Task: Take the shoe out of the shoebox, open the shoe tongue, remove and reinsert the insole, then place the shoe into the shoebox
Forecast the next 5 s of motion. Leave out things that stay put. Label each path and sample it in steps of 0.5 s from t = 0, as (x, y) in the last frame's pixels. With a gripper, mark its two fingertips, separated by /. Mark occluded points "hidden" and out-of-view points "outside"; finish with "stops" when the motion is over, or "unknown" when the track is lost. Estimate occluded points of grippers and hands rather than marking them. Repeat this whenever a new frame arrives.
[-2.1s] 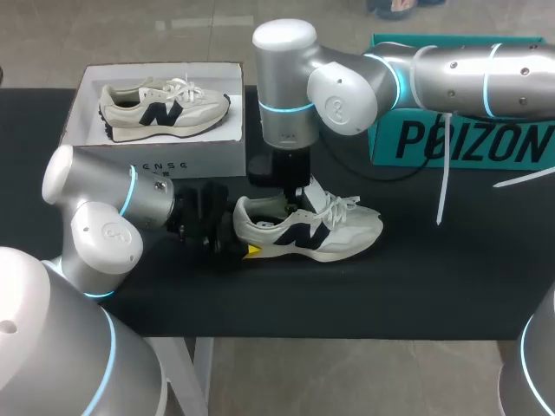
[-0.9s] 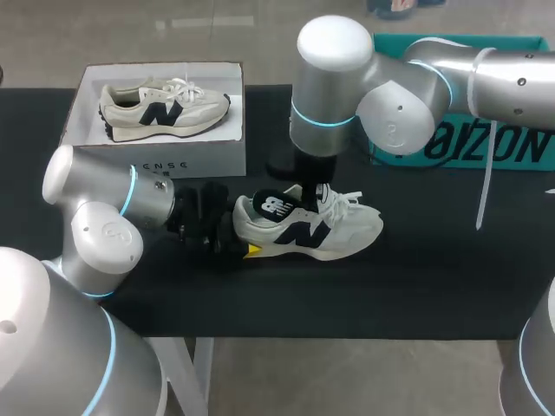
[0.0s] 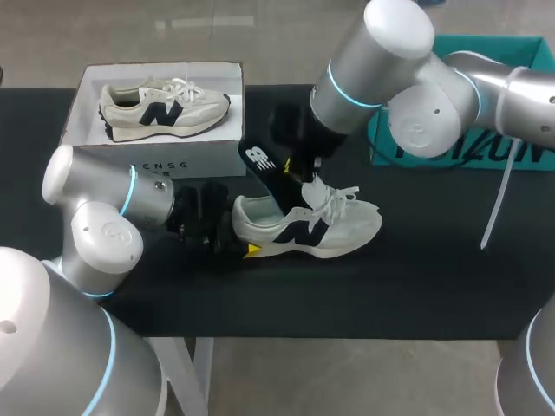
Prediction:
black and blue insole: (289, 192) (287, 191) (284, 190) (282, 189) (280, 189) (279, 190) (278, 189) (276, 189) (271, 175) (274, 148) (276, 144)
robot's right gripper: (289, 173)/(289, 173) (284, 165)/(284, 165) (286, 181)/(286, 181) (282, 174)/(282, 174) (281, 177)/(281, 173) (279, 175)/(280, 167) (273, 175)/(275, 167) (268, 180)/(269, 172) (260, 158)/(260, 157) (267, 128)/(267, 127) (271, 127)/(271, 126)

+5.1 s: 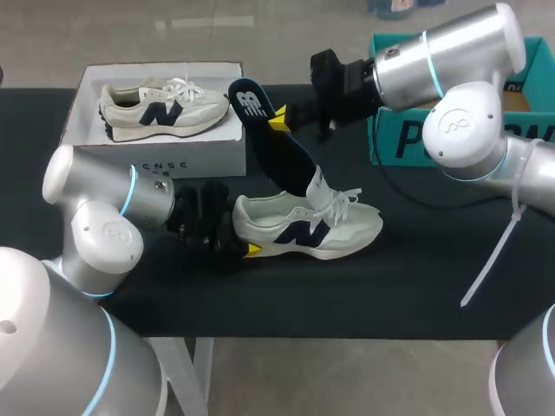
black and blue insole: (277, 143) (274, 115) (277, 102) (283, 99) (292, 115) (310, 139) (327, 156) (338, 164) stops
robot's left gripper: (255, 221)/(259, 250) (255, 221)/(259, 250) (255, 221)/(259, 250) (255, 221)/(259, 250) (255, 221)/(259, 250) (255, 221)/(259, 250) (255, 221)/(259, 250) (255, 221)/(259, 250) (252, 216)/(257, 249) (245, 216)/(249, 249) (242, 207)/(247, 240)
robot's right gripper: (271, 124)/(271, 123) (276, 90)/(276, 90) (271, 81)/(272, 80) (288, 73)/(289, 72) (294, 85)/(294, 85) (319, 111)/(319, 110) (335, 126)/(336, 126) (350, 138)/(350, 137) stops

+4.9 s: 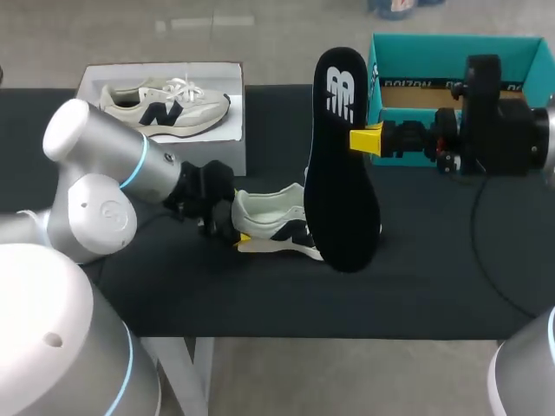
white sneaker with black logo: (306, 223) (306, 223) (306, 223) (306, 223) (306, 223) (306, 223) (307, 222) (307, 222) (308, 221) (305, 213) (303, 205)
robot's left gripper: (242, 207)/(247, 240) (235, 207)/(241, 241) (230, 190)/(236, 226) (238, 180)/(242, 218) (248, 178)/(247, 216) (257, 176)/(256, 213) (280, 171)/(281, 203) (298, 189)/(298, 202) (301, 201)/(300, 202) (300, 186)/(299, 186) (306, 186)/(305, 186)

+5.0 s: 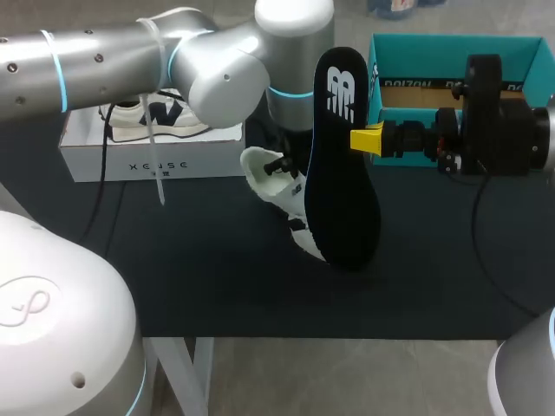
white sneaker with black logo: (303, 205) (306, 202) (309, 199) (311, 197) (312, 202) stops
black and blue insole: (342, 166) (342, 166) (342, 166) (342, 166) (342, 166) (342, 166) (342, 166) (359, 144) (381, 118) (359, 103) (330, 91)
robot's left gripper: (306, 186)/(305, 186) (303, 178)/(302, 178) (318, 177)/(316, 177) (317, 179)/(316, 179) (319, 188)/(318, 188) (342, 174)/(314, 174) (340, 126)/(298, 140) (332, 90)/(291, 110) (316, 71)/(282, 97) (292, 71)/(271, 102) (296, 86)/(287, 117)
robot's right gripper: (351, 139)/(351, 138) (351, 139)/(351, 138) (351, 139)/(351, 138) (351, 139)/(351, 138) (351, 139)/(351, 138) (351, 139)/(351, 138) (351, 139)/(351, 138) (370, 123)/(370, 122) (397, 87)/(398, 88) (383, 72)/(383, 73) (342, 53)/(342, 54)

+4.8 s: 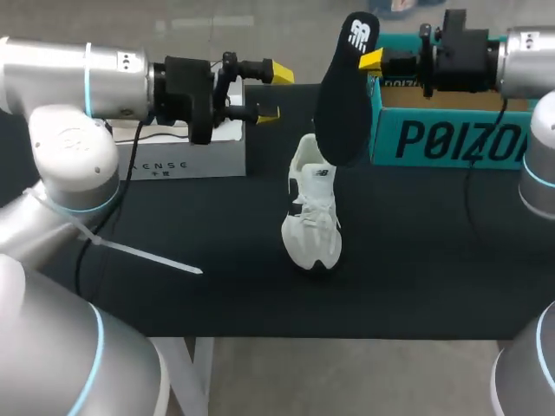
black and blue insole: (346, 94) (306, 87) (301, 87) (296, 87) (291, 86) (288, 82) (290, 79) (292, 73) (293, 67) (293, 67) (290, 75)
robot's left gripper: (292, 81)/(279, 112) (299, 88)/(295, 117) (297, 98)/(296, 109) (292, 104)/(292, 105) (288, 100)/(288, 102) (282, 94)/(282, 96) (286, 89)/(286, 91) (288, 85)/(288, 87) (285, 74)/(285, 76) (294, 77)/(294, 79) (286, 70)/(286, 73)
robot's right gripper: (359, 63)/(360, 64) (314, 55)/(314, 56) (302, 55)/(303, 56) (303, 58)/(303, 59) (314, 49)/(321, 64) (341, 47)/(352, 77) (385, 48)/(383, 90) (390, 54)/(392, 87) (401, 58)/(403, 88) (403, 58)/(404, 90) (407, 55)/(407, 88)

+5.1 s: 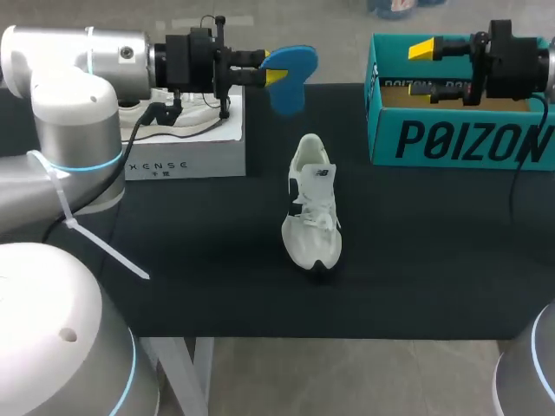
black and blue insole: (290, 77) (290, 81) (291, 81) (295, 82) (302, 84) (317, 84) (332, 84) (341, 84) stops
robot's left gripper: (286, 69)/(286, 72) (286, 66)/(286, 67) (288, 58)/(288, 58) (292, 58)/(292, 57) (293, 60)/(294, 58) (308, 59)/(308, 58) (327, 58)/(327, 56) (330, 55)/(330, 53) stops
robot's right gripper: (408, 55)/(409, 88) (407, 65)/(409, 97) (408, 42)/(423, 76) (397, 30)/(427, 57) (402, 31)/(437, 52) (389, 27)/(431, 42) (366, 24)/(413, 37) (359, 21)/(407, 33) (331, 37)/(385, 39) (307, 38)/(361, 33) (305, 36)/(359, 30)

